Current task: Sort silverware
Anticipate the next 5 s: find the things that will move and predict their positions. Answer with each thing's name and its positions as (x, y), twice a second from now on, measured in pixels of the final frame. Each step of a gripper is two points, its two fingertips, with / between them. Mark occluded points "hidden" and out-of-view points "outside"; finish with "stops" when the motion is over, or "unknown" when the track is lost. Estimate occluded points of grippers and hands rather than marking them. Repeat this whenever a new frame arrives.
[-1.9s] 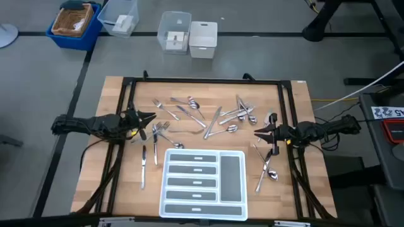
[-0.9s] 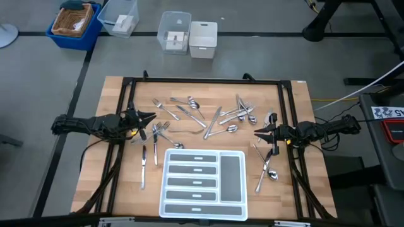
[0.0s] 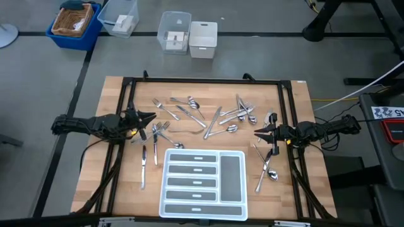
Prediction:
slim silver fork: (187, 132) (187, 132) (187, 132) (187, 132) (187, 132) (187, 132) (187, 132) (188, 131) (191, 127) (195, 139) (193, 154)
robot's left gripper: (156, 114)/(156, 115) (152, 107)/(152, 108) (148, 104)/(149, 105) (171, 113)/(172, 115) (184, 121)/(185, 123) (185, 126)/(187, 130) (185, 128)/(186, 133) (185, 130)/(185, 131) (189, 128)/(189, 128) (193, 141)/(193, 141) (190, 154)/(190, 154)
robot's right gripper: (254, 134)/(254, 131) (261, 123)/(261, 121) (270, 108)/(271, 106) (271, 100)/(271, 98) (264, 99)/(266, 97) (259, 99)/(261, 97) (259, 99)/(263, 94) (259, 99)/(263, 95) (263, 94)/(268, 92) (257, 97)/(262, 94) (248, 112)/(252, 110)

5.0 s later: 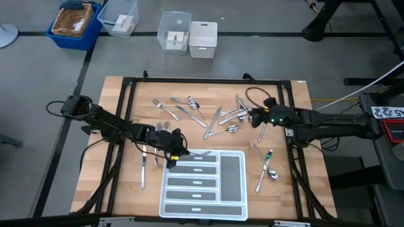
silver table knife: (264, 127) (264, 127) (264, 127) (264, 127) (264, 127) (264, 127) (266, 127) (263, 131) (264, 130) (266, 128) (253, 125)
robot's right gripper: (248, 112)/(252, 110) (254, 127)/(259, 127) (262, 129)/(268, 130) (263, 129)/(269, 130) (261, 127)/(267, 129) (265, 128)/(269, 130) (266, 132)/(268, 133) (263, 132)/(264, 133) (261, 134)/(263, 134) (266, 131)/(267, 131) (259, 123)/(261, 123)

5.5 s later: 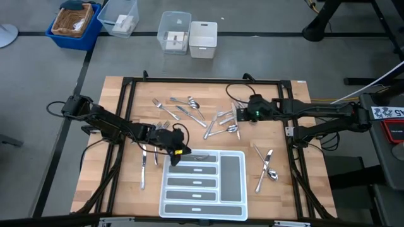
silver table knife: (236, 121) (235, 122) (235, 124) (235, 125) (235, 125) (236, 125) (235, 123) (228, 118) (211, 107) (208, 106) (205, 103)
robot's left gripper: (191, 151)/(192, 152) (195, 143)/(195, 145) (196, 134)/(197, 135) (196, 134)/(196, 135) (196, 134)/(196, 135) (196, 134)/(196, 135) (196, 134)/(196, 135) (196, 133)/(197, 134) (196, 116)/(198, 116) (195, 100)/(197, 100) (196, 92)/(198, 92)
robot's right gripper: (240, 114)/(241, 114) (243, 112)/(243, 112) (235, 117)/(239, 116) (233, 124)/(238, 123) (236, 123)/(239, 122) (236, 122)/(237, 121) (234, 119)/(235, 119) (226, 115)/(228, 115) (208, 107)/(209, 106) (206, 105)/(207, 105) (203, 103)/(204, 102)

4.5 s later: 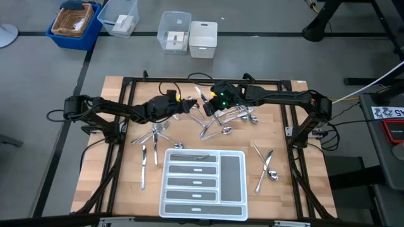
silver table knife: (208, 106) (205, 103) (205, 104) (204, 106) (204, 106) (203, 108) (200, 113) (191, 134) (183, 152) (182, 157) (187, 161)
robot's left gripper: (195, 100)/(197, 100) (196, 92)/(198, 92) (196, 91)/(198, 91) (195, 91)/(198, 91) (196, 91)/(197, 91) (197, 91)/(197, 91) (200, 99)/(200, 99) (193, 134)/(193, 134) (186, 154)/(186, 154) (190, 158)/(190, 158) (196, 164)/(196, 164)
robot's right gripper: (206, 105)/(207, 105) (203, 103)/(204, 102) (203, 103)/(204, 102) (201, 107)/(202, 107) (201, 107)/(203, 106) (201, 107)/(203, 106) (208, 111)/(211, 109) (230, 108)/(233, 106) (237, 110)/(240, 107) stops

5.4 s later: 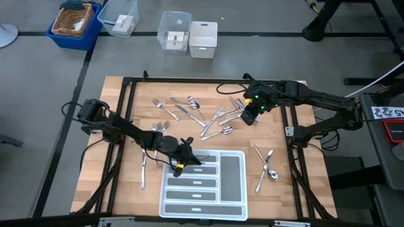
robot's left gripper: (200, 166)/(200, 166) (204, 162)/(204, 166) (208, 146)/(208, 148) (206, 134)/(206, 136) stops
robot's right gripper: (243, 112)/(246, 109) (246, 113)/(249, 110) (257, 126)/(261, 124) (259, 148)/(263, 146) (262, 158)/(265, 156) (263, 158)/(266, 156) (262, 158)/(266, 156) (265, 156)/(266, 156) (264, 157)/(264, 157) (259, 160)/(259, 159) (256, 159)/(256, 158)

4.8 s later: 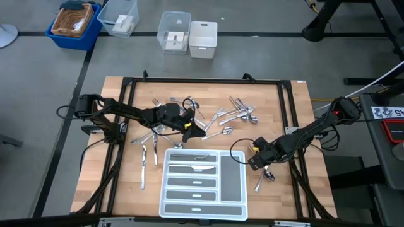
large silver spoon: (263, 165) (259, 161) (244, 160) (224, 161) (205, 171) (197, 177) (195, 180) stops
robot's left gripper: (206, 133)/(206, 135) (206, 132)/(206, 134) (203, 130)/(202, 132) (190, 132)/(189, 135) (173, 132)/(173, 134) (169, 137)/(168, 139) (155, 149)/(155, 150) (153, 133)/(155, 134) stops
robot's right gripper: (257, 159)/(258, 159) (252, 157)/(252, 157) (243, 152)/(243, 152) (217, 159)/(217, 159) (197, 173)/(197, 172) (195, 178)/(195, 178) (197, 179)/(197, 175) (191, 172)/(192, 167) (187, 154)/(188, 149) (200, 137)/(201, 131) (210, 129)/(210, 123)

